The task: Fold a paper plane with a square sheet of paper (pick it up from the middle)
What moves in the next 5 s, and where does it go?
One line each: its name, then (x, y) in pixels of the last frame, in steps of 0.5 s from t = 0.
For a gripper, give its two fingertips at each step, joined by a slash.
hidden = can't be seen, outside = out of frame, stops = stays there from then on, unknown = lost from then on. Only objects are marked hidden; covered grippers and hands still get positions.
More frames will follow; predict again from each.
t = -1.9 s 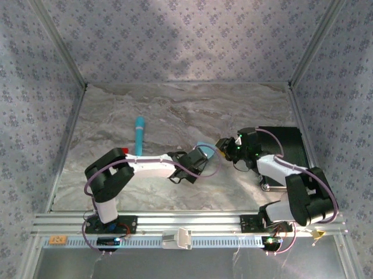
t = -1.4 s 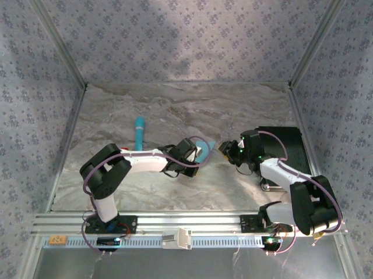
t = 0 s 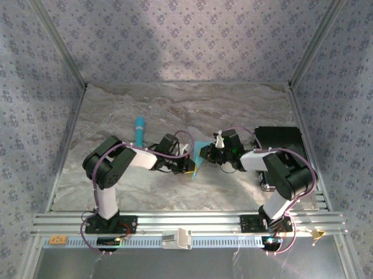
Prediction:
robot's left gripper: (196, 170)/(196, 170) (196, 170)/(196, 169) (195, 169)/(195, 169) (195, 169)/(195, 169) (195, 169)/(195, 169) (194, 169)/(195, 169) (195, 170)/(195, 170) (194, 172)/(194, 172) (194, 174)/(194, 174) (193, 174)/(193, 174) (191, 177)/(193, 177)

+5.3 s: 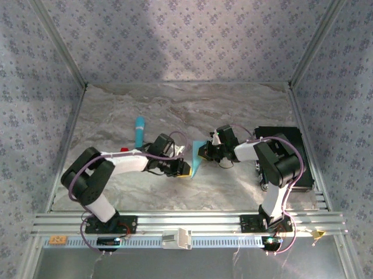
robot's left gripper: (189, 175)/(191, 174) (199, 163)/(200, 163) (203, 164)/(204, 163) (200, 169)/(201, 169) (197, 173)/(197, 173) (189, 182)/(190, 182) (199, 166)/(199, 166) (199, 164)/(199, 164) (197, 167)/(197, 167) (196, 170)/(197, 170) (196, 170)/(196, 170)

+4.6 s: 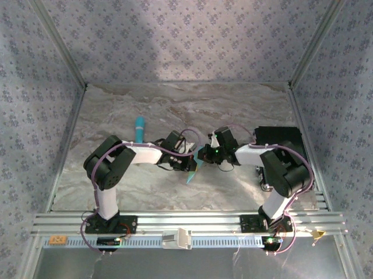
robot's right gripper: (198, 157)/(198, 157) (202, 155)/(203, 155) (210, 148)/(211, 148) (212, 139)/(213, 140) (200, 154)/(201, 154) (211, 146)/(211, 146) (204, 146)/(205, 147) (204, 154)/(205, 155) (199, 153)/(200, 153) (199, 157)/(199, 157) (200, 156)/(200, 156)

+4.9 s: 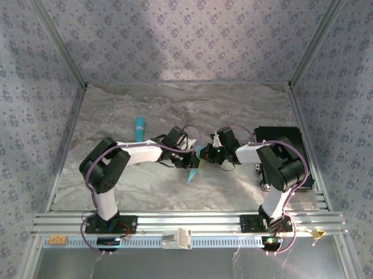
light blue folded paper: (198, 160) (198, 160) (198, 160) (199, 159) (199, 159) (200, 159) (200, 159) (199, 159) (199, 159) (196, 154) (185, 146)
robot's left gripper: (199, 167)/(199, 167) (198, 173)/(199, 173) (190, 183)/(190, 183) (182, 173)/(182, 173) (180, 167)/(181, 167) (185, 167)/(188, 166) (190, 166)/(192, 165) (191, 167)/(194, 166) (193, 171)/(196, 170) (195, 169)/(195, 169) (183, 158)/(183, 158)
robot's right gripper: (200, 156)/(200, 156) (200, 156)/(200, 156) (200, 156)/(201, 157) (199, 156)/(200, 157) (197, 158)/(198, 158) (206, 161)/(207, 161) (206, 164)/(208, 164) (202, 168)/(203, 169) (200, 171)/(202, 171) (202, 168)/(203, 169) (206, 163)/(207, 163)

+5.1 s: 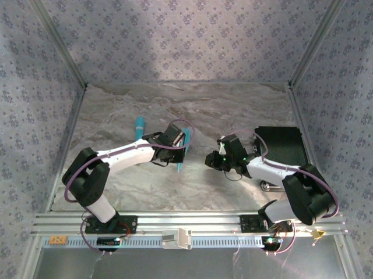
light blue folded paper: (182, 145) (180, 153) (180, 154) (180, 154) (181, 155) (181, 155) (182, 153) (182, 153) (181, 153) stops
robot's left gripper: (180, 158)/(180, 158) (177, 162)/(177, 162) (176, 163)/(177, 163) (176, 164)/(178, 164) (176, 164)/(178, 164) (176, 165)/(178, 165) (178, 164)/(181, 165) (177, 164)/(182, 164) (176, 165)/(182, 165) (174, 154)/(183, 154) (117, 138)/(135, 134)
robot's right gripper: (206, 162)/(207, 162) (203, 159)/(206, 160) (203, 159)/(205, 160) (202, 160)/(204, 161) (202, 160)/(204, 161) (201, 160)/(203, 161) (202, 159)/(204, 160) (205, 157)/(207, 158) (206, 156)/(208, 157) (225, 142)/(232, 144) (244, 137)/(260, 137)

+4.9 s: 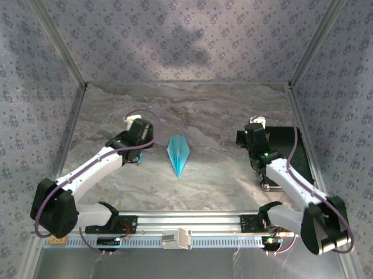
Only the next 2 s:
robot's left gripper: (131, 138)/(148, 136) (97, 140)/(117, 135) (99, 140)/(118, 135) (101, 137)/(121, 133) (101, 137)/(120, 133)
robot's right gripper: (243, 133)/(259, 134) (244, 133)/(259, 131) (248, 132)/(263, 131) (250, 130)/(270, 131) (249, 131)/(269, 131)

